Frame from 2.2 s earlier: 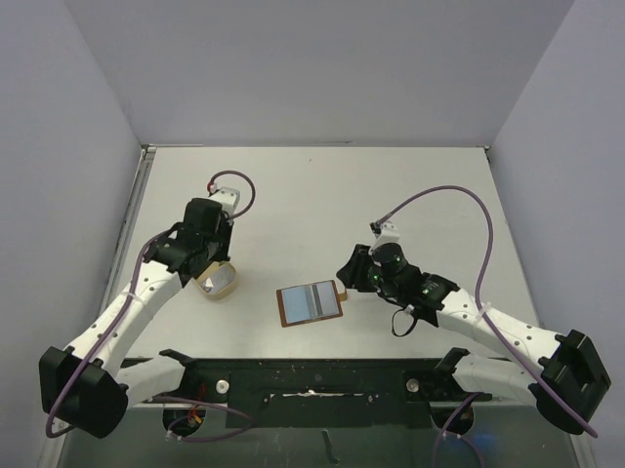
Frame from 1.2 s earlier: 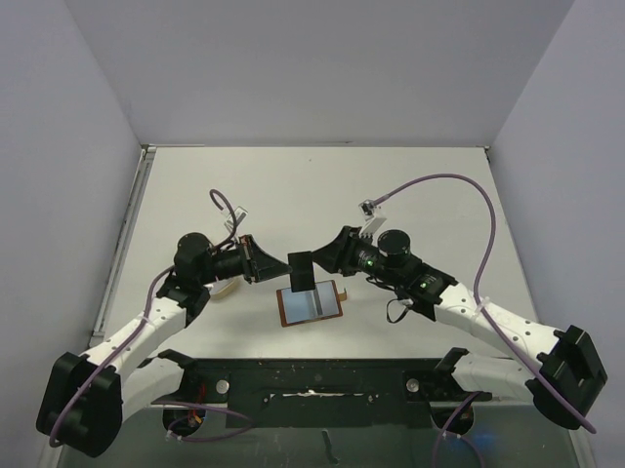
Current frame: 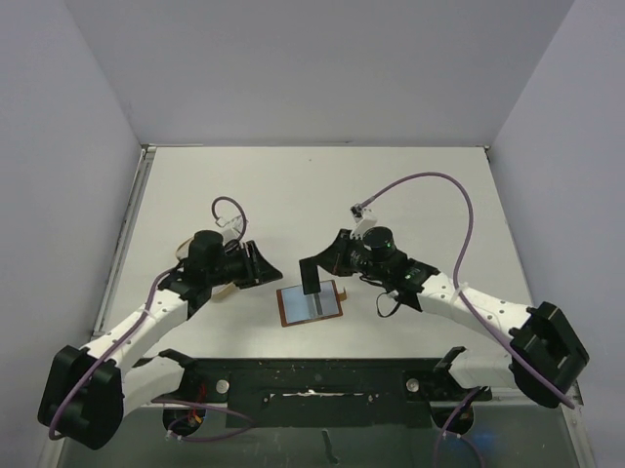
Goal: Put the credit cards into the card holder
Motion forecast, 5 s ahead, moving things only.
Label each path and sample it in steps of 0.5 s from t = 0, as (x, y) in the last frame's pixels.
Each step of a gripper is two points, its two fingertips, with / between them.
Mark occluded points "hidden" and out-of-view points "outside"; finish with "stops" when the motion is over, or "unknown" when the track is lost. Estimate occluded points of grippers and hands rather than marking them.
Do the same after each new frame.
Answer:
black credit card: (310, 276) (314, 291) (316, 298) stops
robot's left gripper: (276, 276)/(282, 275) (283, 301)/(285, 300) stops
robot's right gripper: (314, 259)/(314, 259) (318, 275)/(318, 275) (317, 281)/(317, 281) stops

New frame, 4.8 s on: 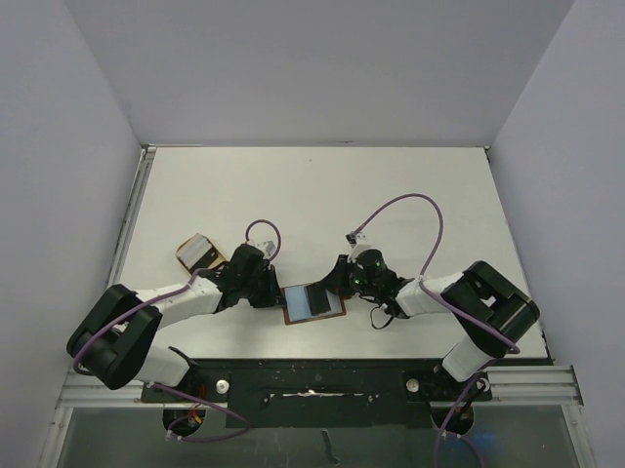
black credit card: (317, 299) (314, 299) (314, 300) (310, 301) (306, 302) stops
robot's left gripper: (286, 304)/(286, 304) (286, 304)/(286, 304) (288, 304)/(288, 304) (290, 304)/(290, 304) (291, 304)/(291, 304) (282, 291)/(286, 290) (286, 291)/(292, 290) (288, 293)/(294, 291) (290, 294)/(295, 293) (294, 293)/(298, 291) (301, 293)/(305, 292)
robot's right gripper: (321, 283)/(321, 283) (318, 285)/(319, 285) (316, 289)/(326, 290) (305, 294)/(315, 295) (300, 296)/(308, 297) (306, 300)/(312, 301) stops

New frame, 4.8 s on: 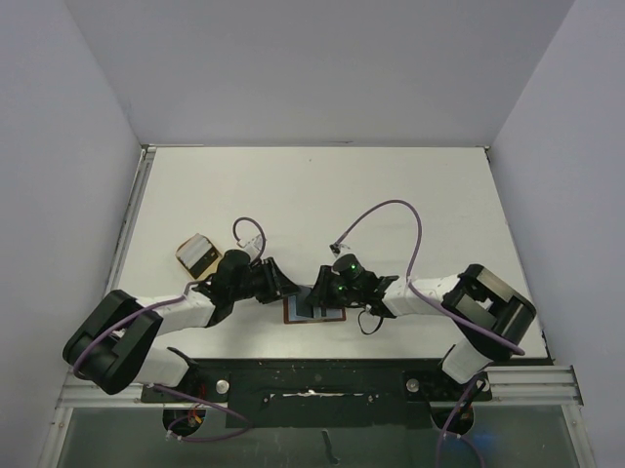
robot's left gripper: (297, 292)/(301, 290) (306, 292)/(309, 290) (294, 294)/(300, 292) (291, 298)/(297, 296) (291, 298)/(297, 296) (284, 292)/(290, 289) (283, 292)/(290, 289) (283, 300)/(289, 297) stops

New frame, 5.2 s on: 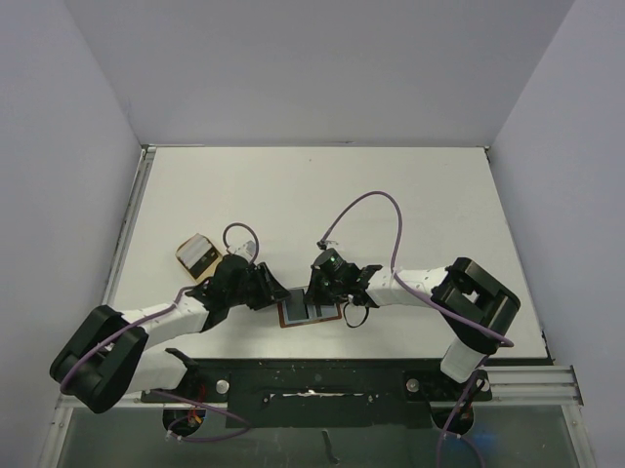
black credit card: (297, 304) (297, 304) (297, 302) (299, 298) (305, 296) (314, 298) (317, 299) stops
robot's left gripper: (284, 298)/(290, 295) (286, 298)/(291, 295) (288, 295)/(290, 295) (291, 288)/(291, 288) (298, 290)/(303, 288) (309, 290)/(315, 288) (287, 271)/(294, 270) (225, 244)/(236, 246) (197, 244)/(211, 248) (190, 253)/(205, 258) (190, 254)/(200, 258)
robot's right gripper: (305, 301)/(305, 301) (305, 301)/(305, 301) (304, 301)/(306, 301) (309, 298)/(317, 298) (325, 303)/(334, 303) (325, 298)/(335, 298) (328, 296)/(339, 296) (329, 292)/(341, 292) (334, 286)/(346, 286) stops

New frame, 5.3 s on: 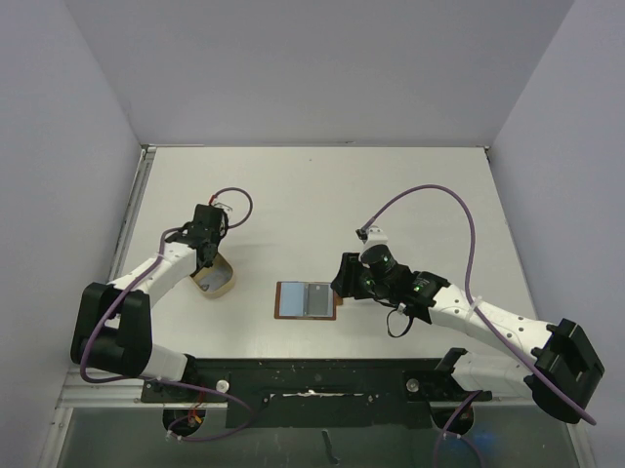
black credit card with chip: hidden hidden hidden (249, 245) (283, 253) (291, 260) (292, 265) (290, 266) (288, 275) (295, 289) (297, 296)
black credit card with chip: hidden hidden hidden hidden (285, 253) (294, 260) (299, 265) (310, 269) (326, 281) (329, 295) (332, 300)
robot's left gripper: (192, 254)/(198, 257) (199, 256)/(199, 256) (205, 244)/(205, 244) (244, 244)/(244, 244) (279, 252)/(279, 252) (284, 261)/(284, 261) (284, 265)/(284, 265) (283, 265)/(283, 265) (282, 273)/(282, 273) (290, 289)/(290, 289) (293, 293)/(293, 293)
robot's right gripper: (333, 285)/(345, 284) (332, 285)/(344, 284) (329, 282)/(341, 282) (307, 267)/(322, 268) (296, 253)/(306, 254) (301, 254)/(302, 255) (307, 259)/(307, 259) (320, 264)/(320, 264) (333, 275)/(333, 275) (333, 288)/(333, 288) (336, 292)/(336, 292)

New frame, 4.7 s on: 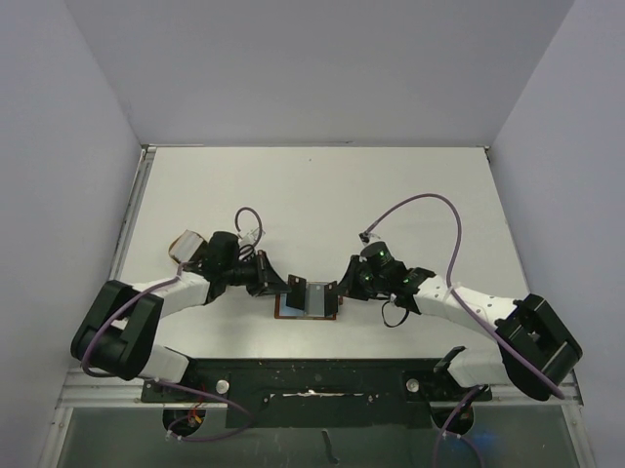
black credit card with chip: (296, 292) (298, 297) (299, 299) (301, 299) (303, 297) (307, 295) (307, 296) (313, 297) (318, 297) (323, 298) (325, 299)
black credit card with chip: (331, 298) (333, 301) (334, 301) (334, 301) (336, 300) (339, 300) (345, 298) (345, 298) (345, 298) (344, 298) (341, 293)
robot's left gripper: (291, 290)/(291, 290) (293, 295)/(293, 295) (294, 298)/(294, 298) (294, 298)/(294, 298) (299, 294)/(299, 294) (300, 294)/(303, 292) (298, 289)/(303, 288) (305, 292)/(310, 291) (313, 293)/(318, 293) (319, 294)/(324, 294) (314, 290)/(319, 290)
robot's right gripper: (335, 291)/(335, 291) (337, 293)/(337, 293) (339, 294)/(339, 294) (340, 294)/(340, 294) (341, 293)/(341, 293) (345, 294)/(345, 294) (349, 291)/(349, 291) (349, 293)/(349, 293) (348, 291)/(348, 291) (349, 290)/(349, 290) (354, 289)/(354, 289)

